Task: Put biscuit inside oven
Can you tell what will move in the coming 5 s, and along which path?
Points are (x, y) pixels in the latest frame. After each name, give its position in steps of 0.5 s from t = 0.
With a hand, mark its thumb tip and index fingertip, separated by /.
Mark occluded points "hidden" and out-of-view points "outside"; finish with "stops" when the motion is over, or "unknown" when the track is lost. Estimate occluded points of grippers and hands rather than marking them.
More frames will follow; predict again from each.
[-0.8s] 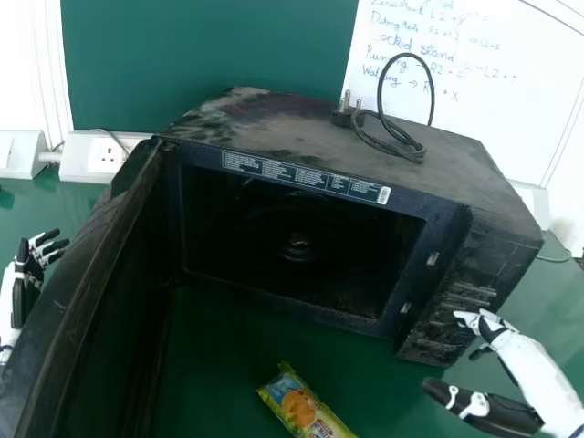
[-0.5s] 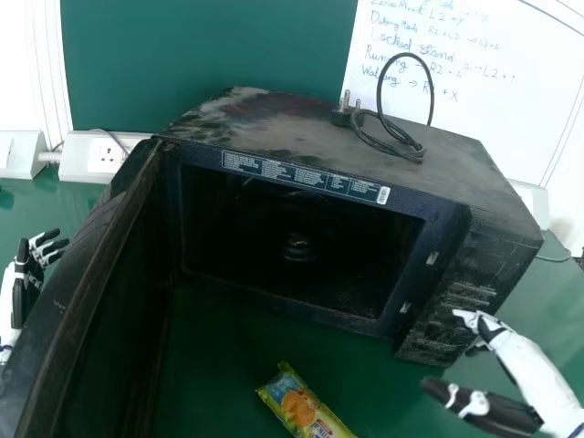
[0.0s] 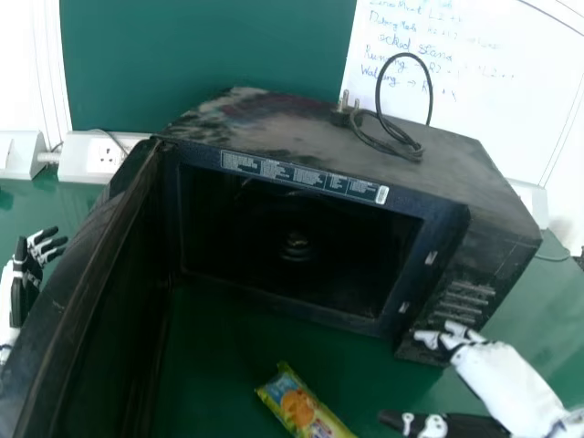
right robot hand: (380, 416)/(414, 335) (343, 429)/(382, 339) (329, 432)/(367, 346) (316, 435)/(351, 353) (302, 436)/(336, 360) (308, 436)/(336, 379) (309, 436)/(331, 391) (305, 436)/(327, 389) (300, 436)/(324, 383) (294, 436)/(321, 385) (293, 436)/(321, 388)

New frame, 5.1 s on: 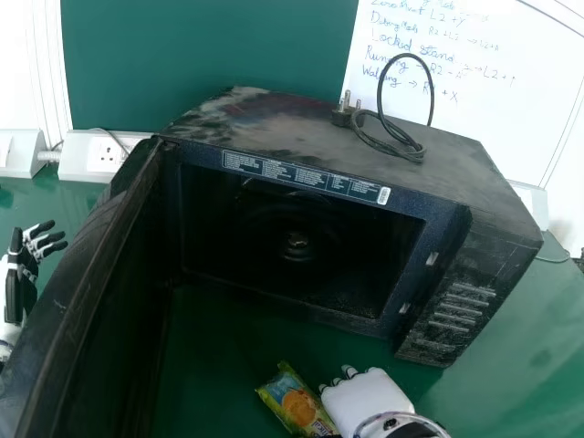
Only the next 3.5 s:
yellow-green biscuit packet: (310, 414) (310, 414) (308, 414) (306, 414) (305, 414) (302, 413) (300, 411) (298, 410)
right robot hand: (293, 436)/(321, 389) (293, 436)/(321, 389) (293, 436)/(320, 389) (293, 436)/(318, 386) (292, 436)/(316, 385) (292, 436)/(313, 385) (291, 436)/(309, 387) (290, 435)/(307, 388)

